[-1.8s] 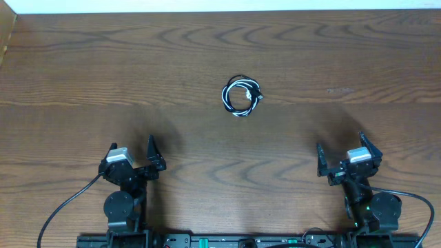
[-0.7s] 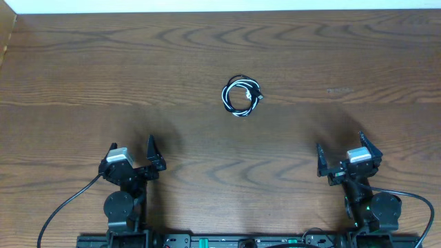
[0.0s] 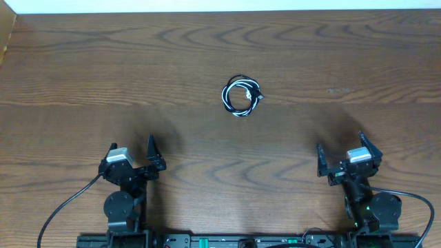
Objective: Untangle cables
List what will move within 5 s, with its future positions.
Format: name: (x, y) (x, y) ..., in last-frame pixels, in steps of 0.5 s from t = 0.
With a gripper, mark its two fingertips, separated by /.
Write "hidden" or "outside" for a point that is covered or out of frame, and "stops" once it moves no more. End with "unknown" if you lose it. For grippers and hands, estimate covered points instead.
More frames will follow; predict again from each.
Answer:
robot's left gripper: (118, 145)/(152, 138) (118, 145)/(152, 138) (118, 145)/(152, 138) (117, 144)/(152, 137) (115, 141)/(150, 134) (103, 119)/(141, 111) (115, 96)/(152, 90) (157, 72)/(192, 71) (218, 75)/(244, 80) (219, 92)/(236, 92) (216, 98)/(227, 98)
robot's right gripper: (318, 144)/(357, 133) (318, 144)/(357, 133) (318, 144)/(357, 133) (318, 144)/(357, 133) (324, 139)/(364, 131) (334, 130)/(378, 125) (325, 102)/(366, 94) (304, 85)/(336, 77) (300, 82)/(323, 80) (304, 88)/(323, 89) (305, 89)/(323, 91)

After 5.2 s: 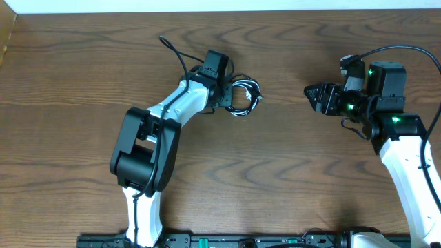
white cable: (243, 96) (245, 100) (257, 90) (270, 85) (273, 74) (272, 79) (272, 99) (272, 99) (275, 101) (278, 103) (274, 96)
black cable: (243, 95) (245, 99) (258, 91) (271, 88) (275, 78) (273, 85) (273, 103) (273, 103) (275, 104) (278, 105) (276, 98)
black cable: (243, 96) (245, 100) (257, 93) (269, 90) (273, 80) (271, 86) (271, 104) (271, 104) (274, 105) (278, 107) (274, 100)
robot's left gripper: (218, 98)/(228, 99) (230, 95)/(231, 95) (256, 77)/(257, 77) (274, 77)/(275, 77) (275, 63)/(276, 63) (277, 46)/(278, 47) (257, 44)/(257, 43) (247, 68)/(258, 69) (262, 84)/(273, 88) (271, 90)/(274, 93) (264, 91)/(265, 91)
robot's right gripper: (305, 89)/(323, 91) (309, 88)/(325, 91) (302, 84)/(318, 86) (287, 77)/(300, 78) (275, 79)/(284, 84) (275, 95)/(284, 103) (284, 108)/(293, 115) (314, 83)/(326, 92) (314, 93)/(327, 102) stops

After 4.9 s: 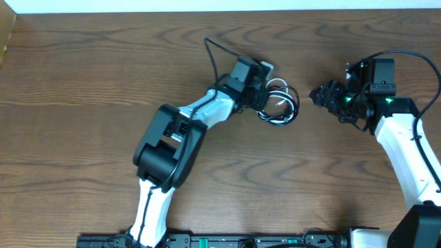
white cable: (277, 103) (263, 69) (262, 70) (263, 74) (264, 80) (276, 95) (284, 102) (289, 107) stops
black cable: (278, 105) (265, 69) (263, 74) (266, 87) (271, 99) (284, 109) (291, 111) (296, 113) stops
black cable: (277, 107) (264, 71) (263, 76) (267, 89) (271, 101) (284, 111) (289, 113) (293, 115) stops
robot's left gripper: (267, 94)/(268, 95) (276, 68)/(276, 69) (270, 61)/(270, 61) (274, 54)/(275, 54) (249, 30)/(249, 30) (219, 49)/(219, 49) (238, 68)/(245, 66) (262, 88)/(276, 88) (265, 104)/(277, 105) (268, 108)/(278, 109) (273, 108)/(274, 109)
robot's right gripper: (311, 93)/(329, 103) (301, 84)/(320, 93) (280, 77)/(294, 85) (258, 84)/(264, 90) (269, 111)/(271, 112) (297, 108)/(298, 108) (302, 97)/(314, 105) (328, 99)/(341, 109) stops

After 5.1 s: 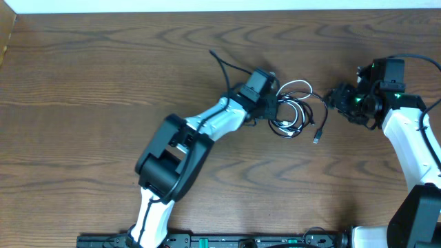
white cable: (289, 110) (271, 72) (276, 72) (279, 88) (283, 102) (284, 107) (282, 106) (279, 105) (283, 96) (287, 83) (277, 83)
black cable: (294, 114) (271, 73) (274, 73) (278, 80) (276, 91) (275, 97) (274, 99) (274, 100) (278, 98) (281, 91) (274, 88)
black cable: (291, 116) (271, 74) (274, 74) (278, 89) (279, 101) (279, 105) (279, 105) (278, 104) (281, 96) (286, 85) (279, 88)
robot's left gripper: (273, 107)/(275, 107) (271, 60)/(272, 60) (277, 56)/(278, 56) (273, 40)/(274, 40) (220, 39)/(220, 39) (244, 78)/(262, 71) (259, 104)/(277, 105) (267, 98)/(284, 102) (278, 94)/(279, 94) (273, 63)/(274, 63) (248, 40)/(249, 40)
robot's right gripper: (324, 97)/(339, 106) (298, 84)/(311, 92) (276, 74)/(284, 81) (281, 100)/(281, 100) (289, 118)/(289, 118) (288, 118)/(289, 118) (288, 117)/(289, 117) (285, 116)/(285, 116) (291, 101)/(291, 101) (305, 96)/(305, 96) (309, 102)/(314, 104)

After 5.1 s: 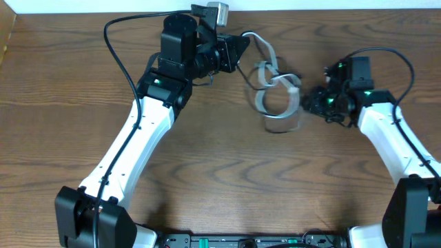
white cable: (275, 84) (229, 95) (224, 94) (224, 94) (224, 94) (223, 94) (217, 96) (211, 100) (207, 100) (207, 95) (210, 94)
black cable: (271, 88) (216, 97) (212, 92) (212, 92) (212, 92) (211, 91) (209, 86) (209, 79) (215, 67) (228, 49) (238, 40)
black cable: (276, 90) (220, 98) (220, 93) (220, 93) (220, 93) (218, 93) (214, 95) (210, 98) (210, 100) (216, 98) (217, 97)
robot's left gripper: (247, 38)/(248, 38) (248, 48)/(251, 48) (239, 24)/(247, 23) (185, 83)/(202, 78) (196, 107)/(208, 98) (190, 102)/(199, 93) (192, 97)/(193, 96) (203, 48)/(205, 48) (227, 5)/(228, 5) outside outside
robot's right gripper: (299, 102)/(312, 106) (294, 102)/(309, 107) (277, 85)/(291, 88) (287, 88)/(303, 94) (288, 93)/(304, 99) (289, 96)/(306, 102) (289, 97)/(306, 104) (284, 87)/(298, 92) (271, 70)/(283, 72) (270, 60)/(281, 58) (239, 60)/(254, 54)

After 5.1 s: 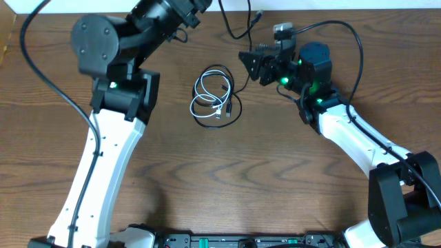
black cable: (240, 38) (240, 41) (237, 54) (232, 73) (241, 68) (256, 65) (293, 55) (348, 34) (403, 12) (411, 19) (409, 32)
robot's left gripper: outside outside (221, 14)/(222, 14) (238, 5)/(239, 5) outside (249, 5)/(249, 4) (243, 16)/(253, 18) (243, 16)/(254, 19) (243, 19)/(253, 21) stops
robot's right gripper: (241, 53)/(255, 48) (271, 31)/(272, 30) (297, 61)/(300, 61) (271, 56)/(292, 45) (256, 52)/(272, 39) (268, 43)/(269, 43) (339, 32)/(339, 32) outside outside outside (426, 27)/outside

